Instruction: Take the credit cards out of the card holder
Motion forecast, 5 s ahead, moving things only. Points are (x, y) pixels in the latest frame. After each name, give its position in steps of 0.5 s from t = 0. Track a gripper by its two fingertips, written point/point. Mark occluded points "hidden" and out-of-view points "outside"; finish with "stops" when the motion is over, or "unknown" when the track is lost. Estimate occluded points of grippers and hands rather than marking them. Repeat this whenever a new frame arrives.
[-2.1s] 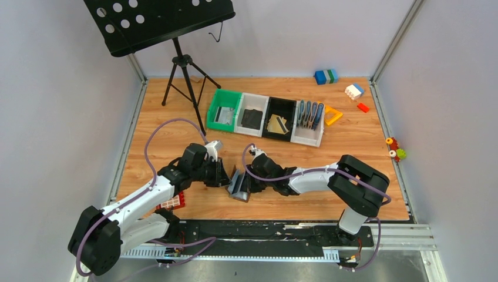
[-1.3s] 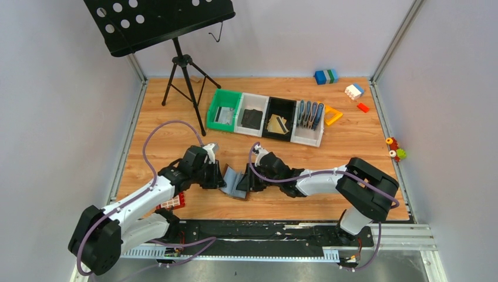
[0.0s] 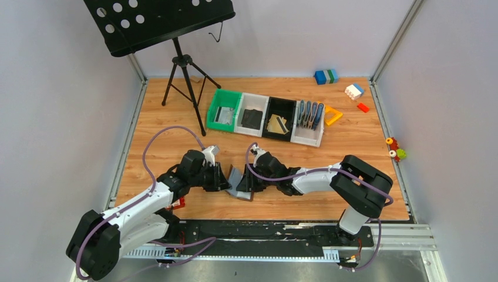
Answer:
brown card holder with blue sleeves: (240, 185) (241, 185) (242, 185) (243, 185) (243, 185) (243, 185) (245, 184) (247, 183) (251, 184) stops
robot's right gripper: (237, 188)/(242, 188) (238, 188)/(242, 188) (237, 188)/(242, 188) (238, 185)/(248, 186) (235, 181)/(245, 184) (232, 179)/(242, 182) (236, 178)/(242, 180) (242, 179)/(250, 180) (247, 180)/(254, 181) (251, 184)/(256, 184) (253, 184)/(255, 185)

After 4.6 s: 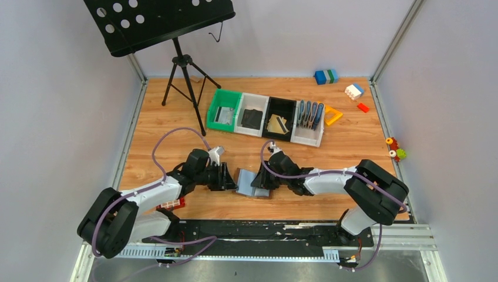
robot's right gripper: (252, 184)/(255, 185) (253, 184)/(255, 185) (254, 185)/(255, 186) (254, 186)/(255, 186) (251, 185)/(263, 186) (240, 178)/(253, 180) (244, 181)/(252, 182) (255, 181)/(262, 181) (252, 179)/(255, 179) (252, 186)/(253, 186) (256, 188)/(259, 188)

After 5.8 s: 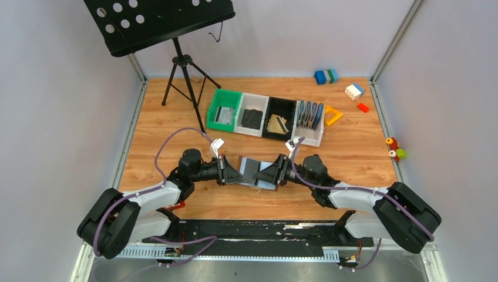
brown card holder with blue sleeves: (258, 174) (259, 172) (260, 171) (260, 170) (257, 173) (256, 173) (255, 173) (256, 172) (256, 172) (254, 172) (247, 170)

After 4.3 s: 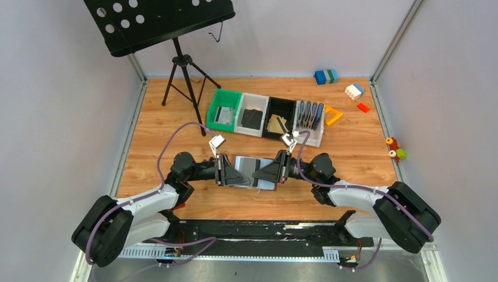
brown card holder with blue sleeves: (256, 173) (251, 170) (239, 172) (233, 174) (231, 176) (231, 176) (233, 177) (234, 179) stops
first black credit card: (251, 171) (256, 171) (258, 150) (256, 131) (253, 117) stops
robot's left gripper: (250, 179)/(250, 179) (245, 176)/(245, 176) (235, 176)/(236, 176) (226, 182)/(227, 182) (225, 182)/(226, 182) (225, 182)/(226, 182) (225, 182)/(226, 182) (225, 185)/(229, 185) (221, 180)/(228, 180) (222, 181)/(225, 181) (226, 180)/(226, 180)
robot's right gripper: (252, 174)/(252, 174) (255, 173)/(255, 173) (261, 160)/(261, 160) (255, 130)/(256, 130) (253, 118)/(253, 118) (251, 111)/(257, 111) (253, 113)/(269, 112) (250, 173)/(256, 172) (238, 181)/(242, 180) (239, 183)/(242, 182) (240, 185)/(242, 184)

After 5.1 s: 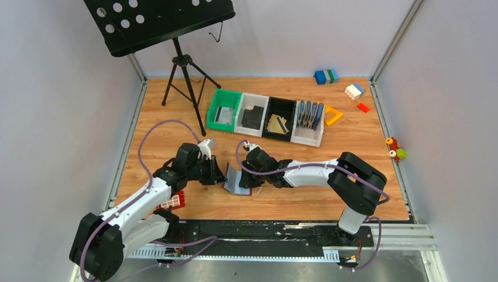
brown card holder with blue sleeves: (238, 181) (240, 181) (240, 182) (241, 183) (242, 184) (242, 184) (242, 182) (243, 179) (246, 179) (251, 178) (251, 177)
second black credit card: hidden hidden hidden hidden (237, 181) (237, 181) (237, 180) (239, 176) (241, 177) (245, 176) (245, 175)
robot's left gripper: (226, 179)/(227, 179) (230, 179)/(230, 179) (231, 180)/(231, 180) (227, 182)/(227, 182) (228, 182)/(228, 182) (227, 182)/(232, 181) (234, 183)/(234, 183) (235, 178)/(235, 178) (238, 179)/(238, 179) (241, 179)/(241, 179) (241, 177)/(241, 177)
robot's right gripper: (240, 185)/(242, 184) (239, 184)/(241, 183) (242, 184)/(244, 183) (247, 179)/(251, 179) (249, 174)/(259, 174) (250, 185)/(253, 185) (250, 185)/(253, 185) (242, 183)/(246, 182) (250, 181)/(256, 181) (244, 177)/(249, 178) (246, 176)/(251, 177)

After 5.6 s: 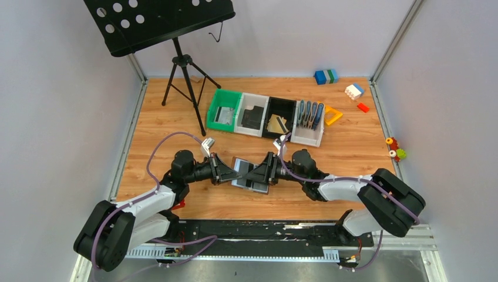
brown card holder with blue sleeves: (251, 175) (252, 172) (241, 172) (233, 176) (231, 177) (231, 177) (232, 177) (236, 173) (244, 162) stops
second black credit card: (245, 174) (246, 171) (250, 172) (247, 153) (249, 124) (251, 117) stops
robot's left gripper: (242, 175)/(242, 175) (241, 173)/(241, 173) (232, 172)/(232, 172) (224, 176)/(224, 176) (222, 177)/(222, 177) (222, 177)/(222, 177) (222, 177)/(222, 177) (227, 173)/(227, 173) (233, 163)/(233, 163) (232, 163)/(232, 163) (215, 160)/(221, 159)
robot's right gripper: (245, 176)/(248, 178) (247, 174)/(247, 175) (253, 175)/(253, 176) (249, 156)/(249, 156) (246, 120)/(246, 121) (252, 116)/(253, 116) (252, 113)/(260, 115) (254, 134)/(270, 134) (260, 171)/(270, 168) (257, 167)/(259, 167) (259, 169)/(260, 169)

